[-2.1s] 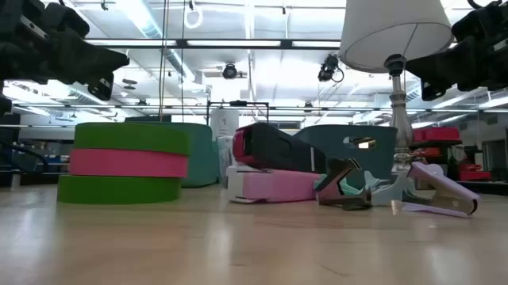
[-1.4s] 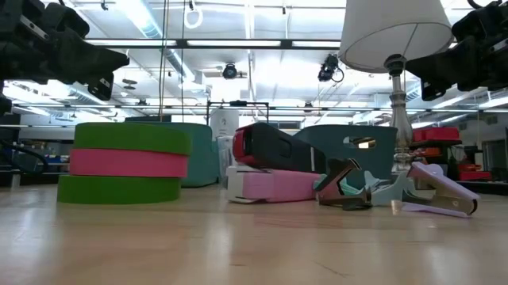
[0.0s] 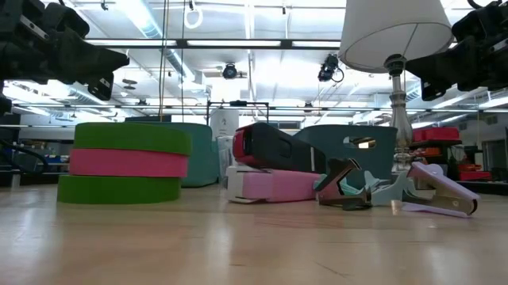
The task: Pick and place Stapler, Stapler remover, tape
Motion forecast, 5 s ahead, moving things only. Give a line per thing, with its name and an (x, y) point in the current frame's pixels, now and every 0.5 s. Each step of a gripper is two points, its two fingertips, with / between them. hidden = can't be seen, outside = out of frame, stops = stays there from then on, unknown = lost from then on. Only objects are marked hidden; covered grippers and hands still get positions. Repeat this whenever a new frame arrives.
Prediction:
robot's left gripper: (125, 59)/(124, 58) (125, 59)/(124, 58) (125, 59)/(124, 58) (128, 41)/(127, 40) outside outside outside outside outside outside outside

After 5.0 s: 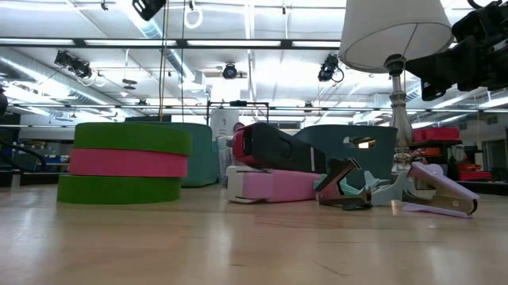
robot's left gripper: outside outside outside outside outside outside (93, 0)/outside (105, 48)/(56, 29) (102, 72)/(53, 65) (107, 76)/(56, 74) (118, 70)/(48, 64)

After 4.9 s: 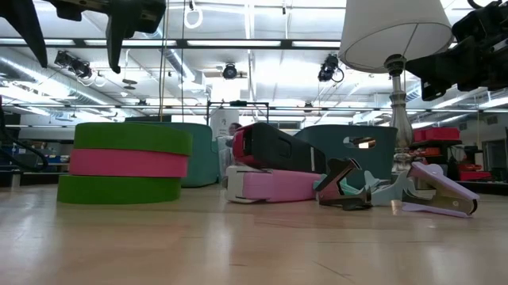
green tape roll: (133, 139) (133, 139) (133, 139) (133, 139) (133, 139) (133, 139) (133, 139) (131, 139) (128, 139) (127, 138) (132, 128)
robot's left gripper: (115, 71)/(49, 66) (124, 84)/(54, 77) (140, 90)/(75, 84) (118, 102)/(45, 97) (115, 120)/(46, 116) (119, 136)/(56, 131) (116, 145)/(53, 141) (108, 144)/(67, 142) (102, 143)/(72, 142) (99, 143)/(75, 142) (104, 130)/(82, 128)

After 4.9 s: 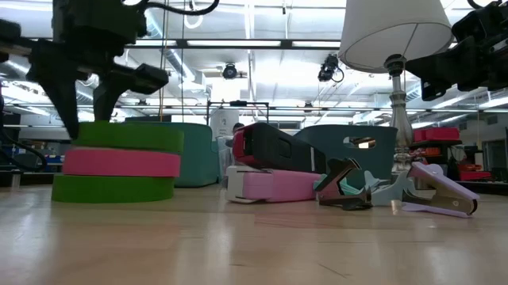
green tape roll: (128, 137) (148, 92) (189, 44) (195, 66) (196, 85) (188, 98) (183, 107) (179, 126) hidden hidden hidden
robot's left gripper: (101, 138)/(79, 137) (122, 93)/(101, 90) (169, 44)/(153, 39) (189, 63)/(179, 60) (192, 85)/(187, 83) (189, 98)/(188, 96) (188, 102)/(188, 101) (192, 123)/(194, 122) (191, 148)/(193, 147) (193, 157)/(195, 157) (195, 159)/(198, 158)

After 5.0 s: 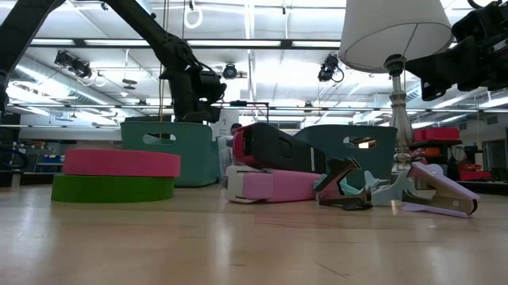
robot's left gripper: (195, 159)/(198, 158) (196, 159)/(200, 157) (193, 157)/(199, 156) (193, 137)/(197, 134) (202, 114)/(205, 110) (209, 103)/(209, 97) (213, 95)/(206, 87) (210, 81)/(203, 75) (197, 65)/(193, 62) (172, 55)/(172, 54) (134, 36)/(134, 35)

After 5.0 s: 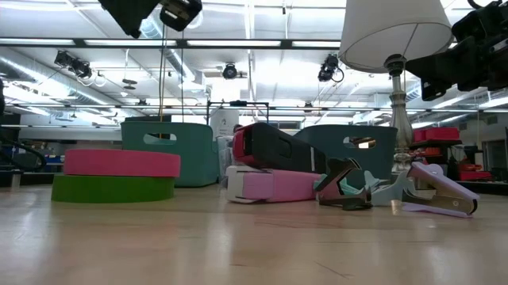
robot's left gripper: (134, 36)/(134, 35) (115, 33)/(115, 33) (83, 41)/(83, 41) (79, 49)/(79, 49) (74, 111)/(74, 111) (88, 119)/(72, 116) (112, 121)/(59, 112) (115, 141)/(66, 136) (94, 170)/(45, 167) (96, 164)/(57, 161) (88, 163)/(65, 162)

